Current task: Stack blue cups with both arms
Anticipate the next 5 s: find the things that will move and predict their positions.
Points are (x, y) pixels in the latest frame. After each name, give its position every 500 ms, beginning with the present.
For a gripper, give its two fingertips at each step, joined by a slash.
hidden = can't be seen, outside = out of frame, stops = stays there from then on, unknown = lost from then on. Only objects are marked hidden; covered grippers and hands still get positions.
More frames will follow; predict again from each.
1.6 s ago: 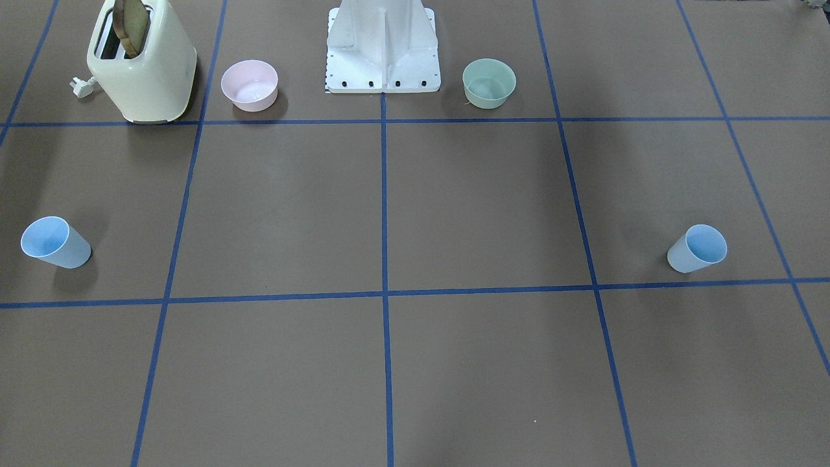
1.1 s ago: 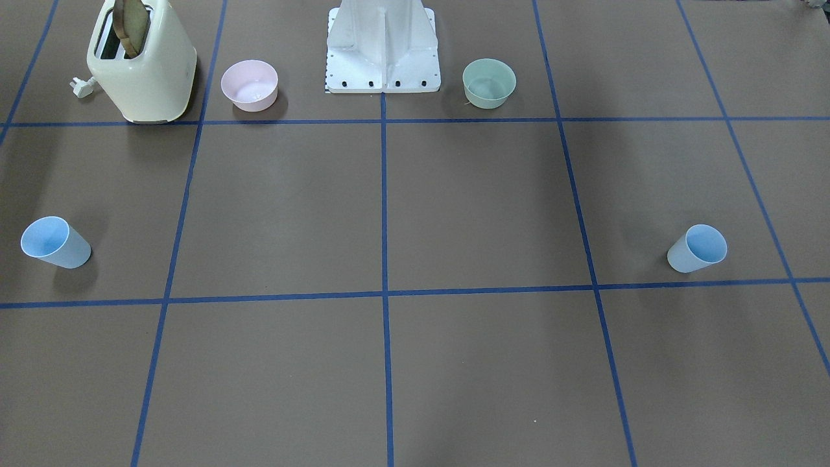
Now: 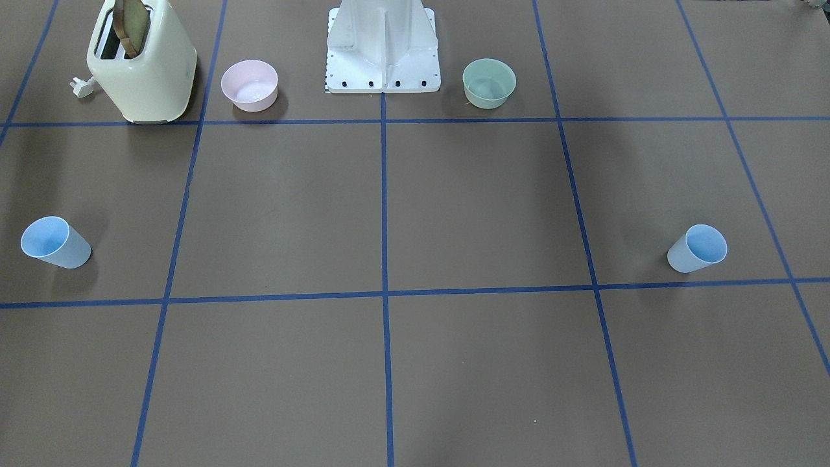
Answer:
light blue cup: (698, 248) (698, 248) (698, 248) (698, 248) (694, 247) (670, 239) (623, 231) (494, 212) (401, 198) (388, 199) (387, 201)
robot's left gripper: outside outside outside/(801, 209) (775, 245)/(727, 238) (741, 259)/(707, 252) (708, 252)/(706, 252) (655, 237)/(653, 237) (500, 220)/(498, 219) (410, 198)/(409, 198) (402, 199)/(401, 199) (408, 204)/(405, 204)

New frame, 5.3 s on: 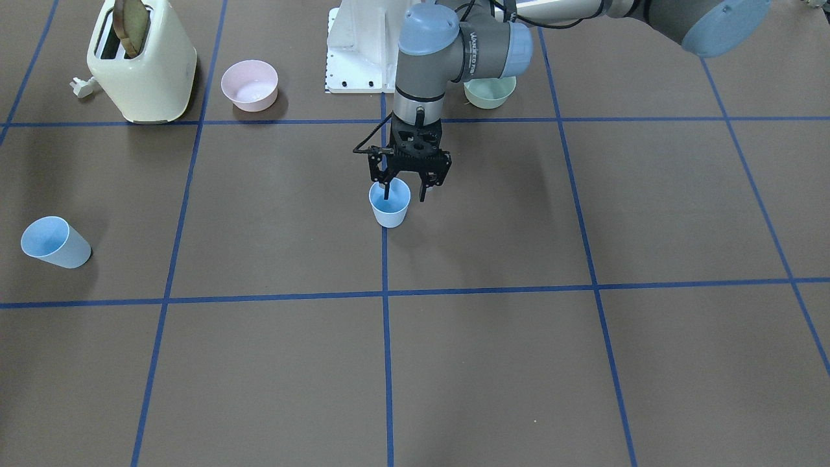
light blue cup: (56, 243) (56, 243) (56, 243) (56, 243) (56, 243) (56, 243) (56, 243) (65, 236) (105, 223) (230, 203) (357, 184)
robot's left gripper: (418, 200)/(391, 198) (486, 193)/(437, 185) (697, 229)/(638, 216) outside outside outside outside outside outside outside outside
robot's right gripper: outside outside outside outside (27, 217)/outside (46, 227)/outside (46, 244)/(15, 252) (43, 243)/(42, 243) (77, 229)/(76, 230) (215, 209)/(214, 209) (340, 181)/(338, 181)

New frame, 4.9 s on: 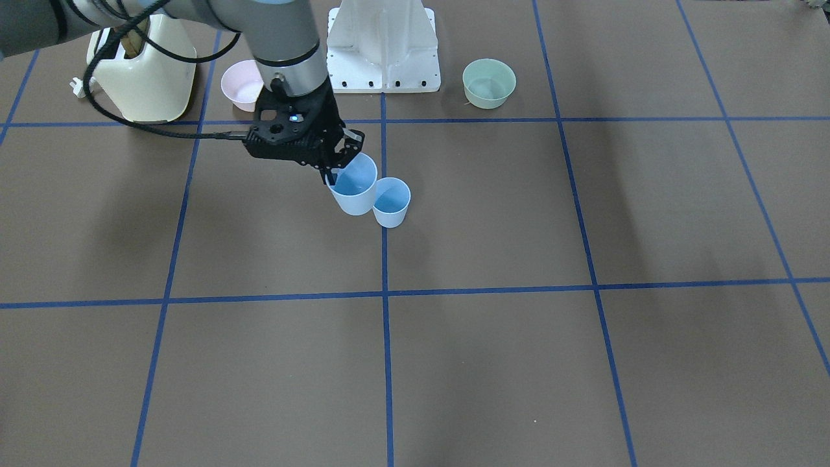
light blue cup: (353, 184) (379, 185) (386, 181) (389, 184) (389, 194) stops
robot's right gripper: (330, 183)/(328, 182) (359, 182)/(357, 181) (367, 176)/(365, 176) (374, 176)/(365, 175) (373, 192)/(328, 188) (218, 250)/(152, 253) outside outside outside stops

